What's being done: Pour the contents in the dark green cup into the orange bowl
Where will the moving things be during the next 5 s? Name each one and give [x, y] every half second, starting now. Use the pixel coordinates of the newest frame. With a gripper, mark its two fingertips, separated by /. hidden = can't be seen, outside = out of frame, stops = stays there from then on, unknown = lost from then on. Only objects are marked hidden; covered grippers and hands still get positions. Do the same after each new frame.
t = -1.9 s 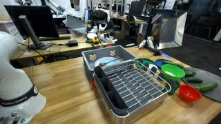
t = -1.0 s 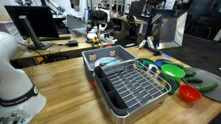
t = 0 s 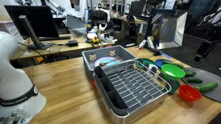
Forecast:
black robot gripper: [196, 61]/[209, 68] [193, 64]/[204, 71] [189, 68]/[198, 76] [183, 74]/[192, 82] [182, 74]/[191, 82] [180, 74]/[188, 83] [177, 75]/[185, 85] [179, 76]/[186, 88] [180, 77]/[187, 89] [177, 76]/[185, 87] [174, 78]/[181, 88]

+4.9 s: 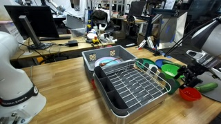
dark green cup: [173, 86] [173, 86] [172, 86] [172, 86] [171, 86] [173, 82] [176, 78] [183, 78] [192, 78] [202, 79] [211, 79]
black robot gripper: [174, 78]/[181, 88] [172, 78]/[178, 89] [170, 79]/[175, 90] [168, 80]/[172, 91] [168, 80]/[173, 89] [170, 77]/[175, 85] [173, 74]/[178, 83] [181, 74]/[186, 82] [191, 74]/[196, 82] [200, 74]/[205, 82] [210, 73]/[216, 82]

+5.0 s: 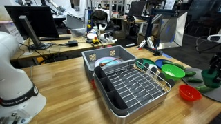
dark green cup: [211, 79] [215, 87] [218, 95] [217, 95] [213, 91] [212, 88] [211, 87] [210, 87] [210, 86] [210, 86] [210, 85]
black robot gripper: [210, 73]/[216, 82] [214, 81]/[220, 90] [217, 88]/[220, 97] [217, 88]/[220, 97] [213, 85]/[217, 94] [210, 82]/[214, 90] [209, 81]/[212, 89] [207, 82]/[211, 89] [206, 82]/[210, 89] [206, 81]/[210, 88] [206, 80]/[211, 87]

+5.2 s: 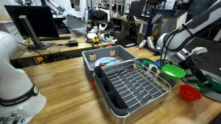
dark green cup: [211, 84] [211, 83] [211, 84] [212, 84] [212, 83] [212, 83] [212, 82] [212, 81] [213, 80] stops
black robot gripper: [206, 80]/[211, 87] [206, 79]/[211, 86] [206, 80]/[211, 87] [206, 80]/[211, 87] [207, 80]/[212, 86] [207, 80]/[212, 86] [207, 79]/[212, 85] [207, 78]/[213, 84] [208, 77]/[213, 83] stops

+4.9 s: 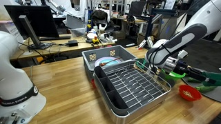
dark green cup: [213, 79] [213, 79] [212, 78] [210, 78] [207, 80] [206, 83] [204, 83] [194, 78] [182, 71] [171, 71] [166, 73]
black robot gripper: [208, 76]/[214, 82] [208, 76]/[214, 82] [206, 75]/[212, 81] [204, 74]/[209, 80] [200, 76]/[205, 82] [200, 78]/[204, 85] [198, 78]/[201, 85] [190, 72]/[192, 79] [180, 66]/[182, 72] [168, 67]/[171, 74] [164, 69]/[167, 76]

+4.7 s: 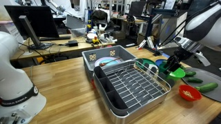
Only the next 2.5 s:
dark green cup: [165, 71] [167, 74] [169, 78] [171, 81] [171, 82] [171, 83]
black robot gripper: [163, 68]/[165, 74] [165, 70]/[168, 77] [168, 73]/[171, 79] [169, 75]/[173, 81] [168, 76]/[174, 83] [168, 76]/[175, 84]

